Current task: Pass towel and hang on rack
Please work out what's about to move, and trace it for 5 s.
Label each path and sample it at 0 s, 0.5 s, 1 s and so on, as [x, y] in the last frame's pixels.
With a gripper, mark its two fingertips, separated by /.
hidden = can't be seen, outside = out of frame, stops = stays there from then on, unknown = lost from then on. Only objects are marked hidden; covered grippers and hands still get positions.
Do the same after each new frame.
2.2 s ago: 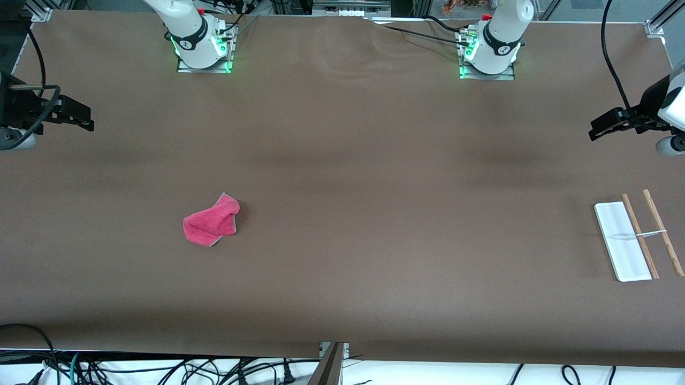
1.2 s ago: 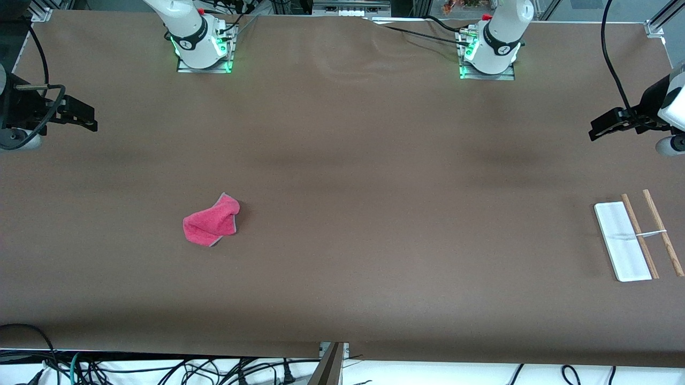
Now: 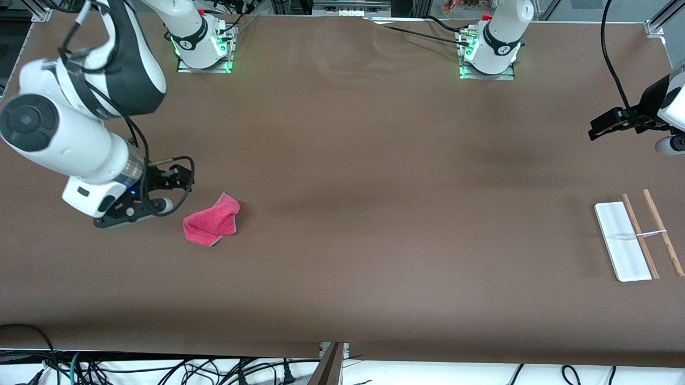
pink and grey towel: [212, 221] [212, 221] [212, 221] [212, 221] [212, 221] [212, 221] [214, 221] [228, 223] [245, 225] [269, 222] [309, 208]
robot's left gripper: [592, 136]/[634, 129] [591, 136]/[633, 129] [590, 136]/[632, 129] [577, 135]/[620, 129] [573, 133]/[615, 128] [575, 134]/[617, 129] [575, 136]/[616, 132] [574, 138]/[616, 134] [570, 138]/[612, 135] [572, 141]/[614, 137] [570, 147]/[611, 144]
robot's right gripper: [148, 198]/[186, 188] [179, 222]/[212, 213] [195, 233]/[224, 220] [204, 238]/[230, 222] [209, 239]/[235, 223] [214, 238]/[236, 223] [222, 234]/[229, 228] [225, 234]/[226, 234] [241, 240]/[242, 240] [279, 226]/[279, 226] [319, 209]/[320, 208]

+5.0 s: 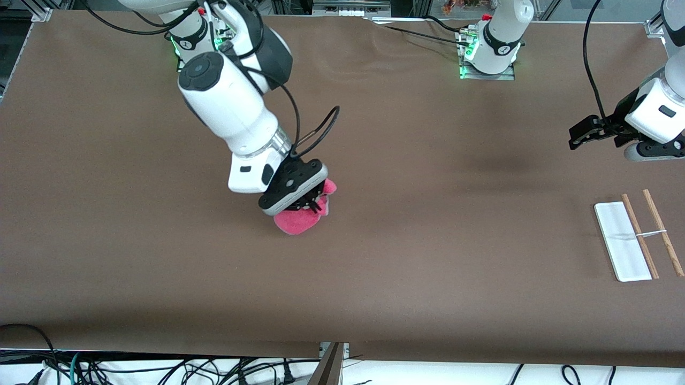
pink and grey towel: [305, 210] [344, 191] [354, 187] [362, 183] [371, 180] [376, 177] [378, 177] [377, 178] stops
robot's left gripper: [571, 145]/[613, 143] [557, 157]/[597, 157] [533, 170]/[568, 184] [508, 180]/[536, 203] [475, 181]/[493, 211] [437, 170]/[447, 202] [396, 164]/[403, 195] [386, 165]/[393, 197] [383, 167]/[390, 200] [388, 170]/[395, 202] [402, 149]/[406, 183]
robot's right gripper: [316, 211]/[316, 211] [358, 192]/[358, 191] [374, 186]/[375, 186] [384, 179]/[385, 178] [390, 179]/[391, 178] [400, 176]/[400, 176] [399, 178]/[400, 177] stops

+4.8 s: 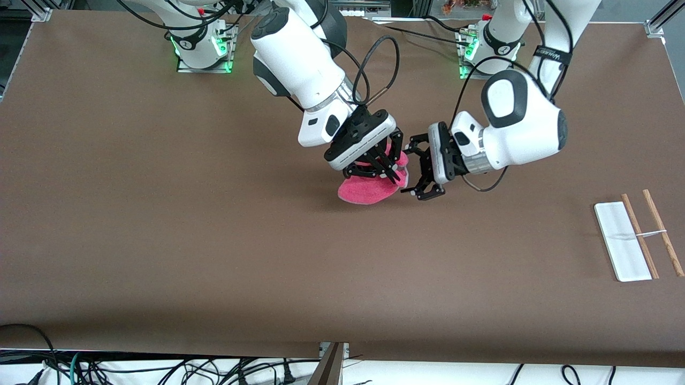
pink and grey towel: [372, 180] [372, 180] [372, 180] [374, 180] [376, 179] [376, 179] [377, 179] [391, 164] [412, 200] [473, 195] [536, 196]
robot's left gripper: [396, 157]/[401, 191] [400, 139]/[402, 173] [391, 131]/[392, 164] [387, 142]/[388, 154] [390, 149]/[390, 150] [390, 150]/[390, 150] [393, 152]/[394, 152] [394, 152]/[394, 152] [430, 165]/[430, 166] [496, 173]/[496, 173] [578, 163]/[578, 164]
robot's right gripper: [396, 182]/[396, 181] [396, 182]/[397, 181] [396, 182]/[397, 181] [396, 182]/[397, 181] [396, 182]/[397, 181] [396, 182]/[397, 181] [395, 182]/[397, 181] [379, 190]/[407, 172] [372, 192]/[408, 167] [315, 214]/[351, 197] [180, 211]/[219, 196]

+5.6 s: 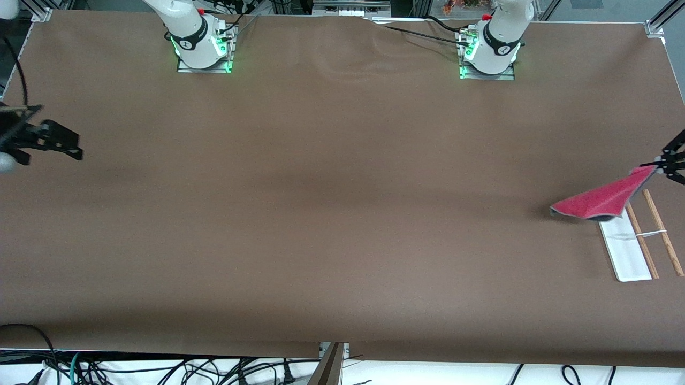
pink and grey towel: [606, 199] [622, 208] [637, 217] [653, 227] [651, 227] [649, 225] [646, 222] [643, 222] stops
robot's left gripper: [642, 170]/[642, 171] outside outside outside outside outside outside outside outside outside outside
robot's right gripper: [34, 161]/[82, 156] [26, 145]/[74, 143] [24, 124]/[73, 122] [32, 125]/[79, 123] [39, 130]/[86, 127] [41, 131]/[87, 128] stops

